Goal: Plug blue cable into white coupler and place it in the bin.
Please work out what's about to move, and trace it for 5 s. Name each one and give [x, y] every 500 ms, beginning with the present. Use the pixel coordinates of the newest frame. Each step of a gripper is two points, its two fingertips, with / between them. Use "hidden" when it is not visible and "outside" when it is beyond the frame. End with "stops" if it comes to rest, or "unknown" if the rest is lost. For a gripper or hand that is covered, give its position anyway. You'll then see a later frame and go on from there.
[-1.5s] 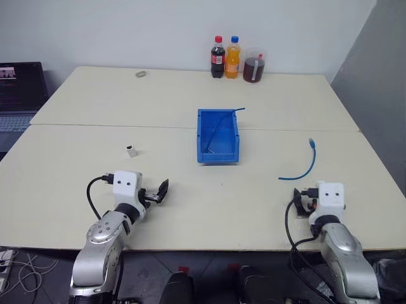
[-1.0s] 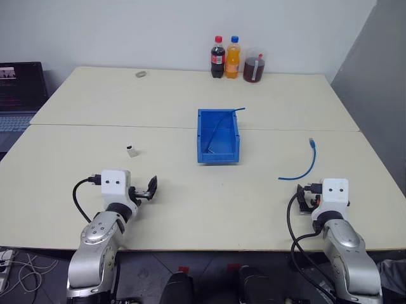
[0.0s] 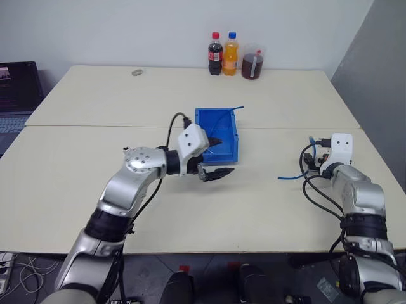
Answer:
blue network cable: [308, 167] [300, 174] [291, 181] [273, 192] [251, 195] [229, 198] [230, 184] [240, 160] [250, 136] [265, 136] [270, 136]
left gripper: [223, 141]/[235, 169] [207, 156]/[219, 184] [191, 171]/[204, 199] [173, 189]/[187, 216] [171, 184]/[183, 210] [170, 179]/[179, 203] [182, 174]/[187, 194] [196, 168]/[200, 180] [209, 162]/[213, 166] [219, 167]/[222, 169] [220, 171]/[223, 173]
right gripper: [306, 154]/[330, 156] [289, 160]/[304, 163] [272, 167]/[279, 169] [245, 179]/[245, 182] [242, 180]/[239, 190] [239, 180]/[232, 199] [238, 183]/[230, 203] [233, 181]/[224, 199] [228, 180]/[218, 195] [226, 178]/[218, 187] [223, 173]/[219, 179]

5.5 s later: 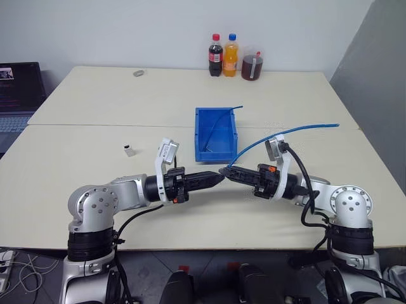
blue network cable: [274, 136] [273, 131] [280, 127] [282, 124] [282, 123] [283, 122] [285, 122] [286, 120] [279, 111] [258, 155] [249, 163]
white coupler: [129, 151] [129, 151] hidden [131, 149] hidden hidden hidden hidden [193, 187] [214, 193] [214, 194]
left gripper: [222, 175]/[225, 177] [216, 173]/[220, 177] [167, 157]/[184, 163] [107, 167]/[139, 165] [121, 153]/[152, 149] [121, 153]/[146, 149] [121, 153]/[140, 150] [124, 153]/[134, 151] [194, 185]/[198, 196] [215, 191]/[219, 201] [214, 191]/[218, 201]
right gripper: [220, 169]/[219, 172] [219, 166]/[217, 168] [231, 160]/[230, 162] [232, 158]/[231, 160] [233, 157]/[232, 159] [236, 156]/[234, 158] [237, 154]/[236, 156] [238, 153]/[237, 155] [228, 151]/[226, 155] [221, 176]/[219, 181] [212, 183]/[211, 189]

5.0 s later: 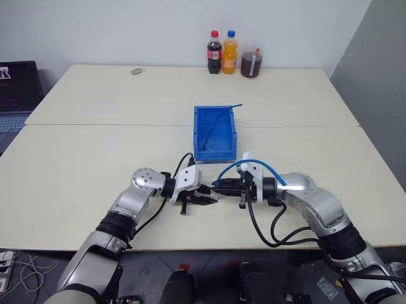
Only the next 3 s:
blue network cable: [249, 163] [246, 167] [243, 181] [241, 179] [237, 156] [238, 109] [233, 97]
white coupler: [214, 194] [214, 196] [213, 196] [211, 198] [211, 189] [213, 149] [216, 140]
left gripper: [214, 191]/[218, 201] [214, 192]/[218, 201] [214, 192]/[218, 202] [212, 193]/[216, 204] [206, 181]/[212, 197] [188, 150]/[207, 167] [180, 140]/[206, 155]
right gripper: [212, 183]/[211, 189] [212, 183]/[211, 189] [211, 186]/[210, 193] [209, 186]/[209, 193] [210, 175]/[210, 181] [212, 132]/[212, 136] [211, 114]/[211, 117]

